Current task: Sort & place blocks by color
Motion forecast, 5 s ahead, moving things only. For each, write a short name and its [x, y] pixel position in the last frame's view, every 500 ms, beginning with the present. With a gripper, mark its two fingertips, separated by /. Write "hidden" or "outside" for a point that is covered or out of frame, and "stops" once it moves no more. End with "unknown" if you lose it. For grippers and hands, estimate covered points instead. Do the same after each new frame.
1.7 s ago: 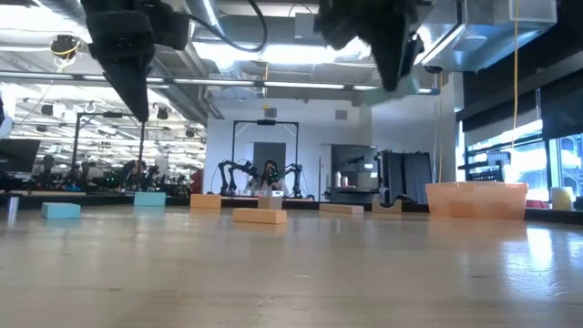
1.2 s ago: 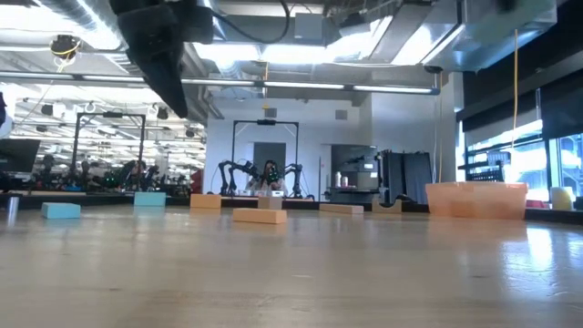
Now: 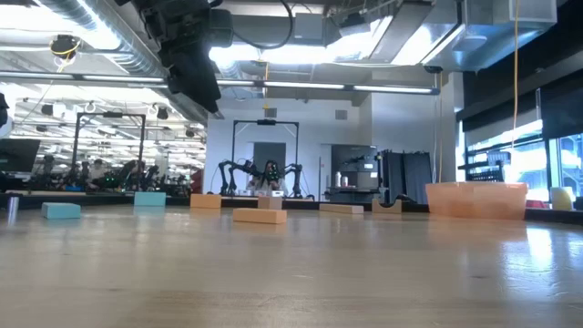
orange rectangular block: [260, 216] [260, 216] [260, 216] [260, 216] [260, 216] [259, 216] [257, 216] [267, 194] [308, 85] [314, 63] [319, 41]
robot's left gripper: [216, 110]/[218, 99] [215, 110]/[217, 99] [220, 110]/[215, 101] [248, 149]/[234, 147] [261, 194]/[249, 196] [266, 198]/[254, 201] [262, 223]/[249, 227] [268, 207]/[261, 206] [320, 80]/[314, 66] [324, 40]/[317, 21] [330, 38]/[323, 18]
robot's right gripper: outside outside outside outside outside outside outside [564, 18]/[581, 55] [445, 55]/[436, 58] [371, 49]/[370, 40] [351, 29]/[346, 23]

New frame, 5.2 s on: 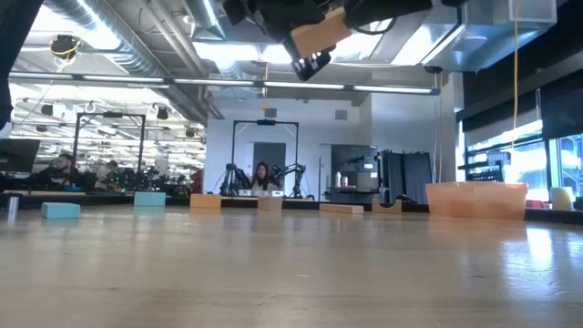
orange rectangular block: [322, 33] [326, 32] [329, 30] [333, 29] [333, 29] [340, 37] [357, 55] [375, 74] [403, 102] [438, 136] [472, 170]
robot's left gripper: [331, 37]/[324, 18] [339, 27]/[332, 7] [343, 33]/[336, 13] [345, 33]/[338, 13] [346, 33]/[339, 13] [344, 30]/[338, 12] [345, 52]/[340, 36] [330, 76]/[328, 68] [294, 68]/[293, 63] [287, 65]/[287, 60] [284, 71]/[285, 66]
robot's right gripper: [349, 26]/[342, 20] [342, 33]/[335, 29] [336, 36]/[330, 34] [335, 38]/[328, 34] [335, 39]/[328, 37] [333, 36]/[330, 35] [341, 48]/[338, 48] [357, 68]/[356, 70] [385, 86]/[388, 88] [459, 129]/[463, 127] [479, 173]/[483, 171]

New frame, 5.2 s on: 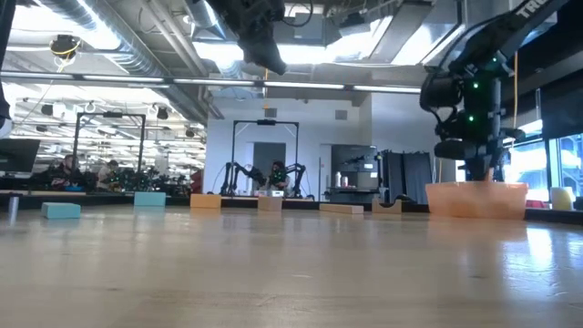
robot's left gripper: [284, 72]/[285, 68] [284, 72]/[286, 68] [278, 77]/[280, 73] [265, 84]/[266, 80] [266, 80]/[265, 75] [258, 73]/[254, 66] [257, 76]/[254, 69] [258, 79]/[255, 71] stops
robot's right gripper: [478, 185]/[482, 183] [478, 192]/[489, 189] [429, 154]/[438, 158] [431, 80]/[430, 98] outside/[509, 6] outside outside outside outside outside outside

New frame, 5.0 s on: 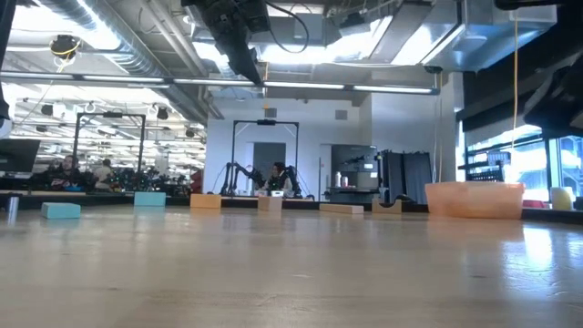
yellow-orange rectangular block: hidden hidden hidden hidden [577, 276] [565, 282] stops
robot's right gripper: outside outside outside outside outside outside outside [518, 20]/[559, 139] outside/[520, 91] [574, 76]/outside outside

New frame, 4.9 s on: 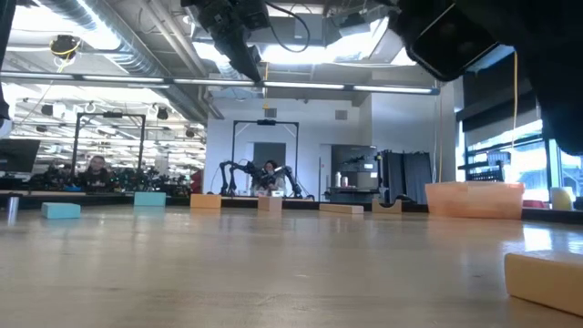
yellow-orange rectangular block: [560, 283] [560, 283] [560, 283] [560, 283] [560, 283] [563, 282] [554, 277] [518, 232] [477, 177] [443, 139] [419, 127]
robot's left gripper: [259, 79]/[255, 73] [260, 79]/[256, 73] [260, 78]/[256, 73] [260, 79]/[256, 73] [260, 79]/[256, 73] [260, 79]/[256, 73] [260, 79]/[256, 73] [260, 79]/[255, 73] [260, 79]/[255, 73] [252, 77]/[247, 71] [241, 56]/[236, 50]
robot's right gripper: outside outside outside outside outside outside [556, 311]/outside [493, 232]/[520, 230] [485, 171]/[504, 165] [409, 145]/[422, 141] [382, 129]/[392, 125]

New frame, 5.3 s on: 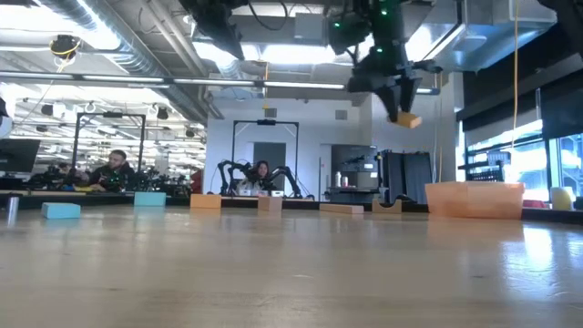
yellow-orange rectangular block: [404, 119] [465, 146] [479, 175] [477, 187] hidden hidden hidden hidden hidden hidden hidden
robot's left gripper: [244, 57]/[240, 51] [255, 53]/[253, 49] [255, 56]/[254, 51] [253, 60]/[253, 56] [245, 67]/[246, 64] [188, 87]/[190, 82] [103, 106]/[108, 99] [142, 138]/[149, 133] [178, 141]/[185, 135] stops
robot's right gripper: [397, 121]/[405, 117] [468, 144]/[476, 139] [473, 185]/[482, 180] [467, 188]/[479, 182] [451, 177]/[463, 174] [399, 125]/[406, 128] [387, 114]/[390, 119] [386, 113]/[390, 119] [380, 140]/[386, 145] [379, 148]/[382, 150] [377, 162]/[390, 166]

